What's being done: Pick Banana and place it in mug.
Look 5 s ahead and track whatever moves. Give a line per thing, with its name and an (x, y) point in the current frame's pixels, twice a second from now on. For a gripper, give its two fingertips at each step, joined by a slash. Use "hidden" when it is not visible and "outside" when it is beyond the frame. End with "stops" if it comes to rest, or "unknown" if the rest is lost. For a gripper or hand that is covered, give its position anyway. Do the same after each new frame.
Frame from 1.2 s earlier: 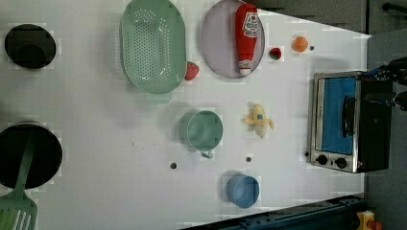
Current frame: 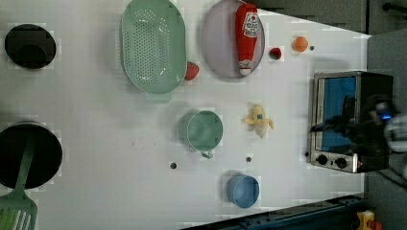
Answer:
yellow peeled toy banana: (259, 121) (259, 121) (259, 121) (259, 118) (270, 111) (314, 112) (324, 119) (254, 142) (216, 142) (206, 135) (202, 131)
black robot gripper: (309, 132)/(331, 151) (276, 131)/(296, 139) (255, 127)/(269, 130) (248, 126)/(258, 127) (267, 120)/(272, 121) (309, 122)/(315, 123) (318, 130)/(324, 132) (248, 155)/(255, 157) (209, 153)/(215, 155) (208, 137)/(214, 139) (226, 122)/(236, 129)

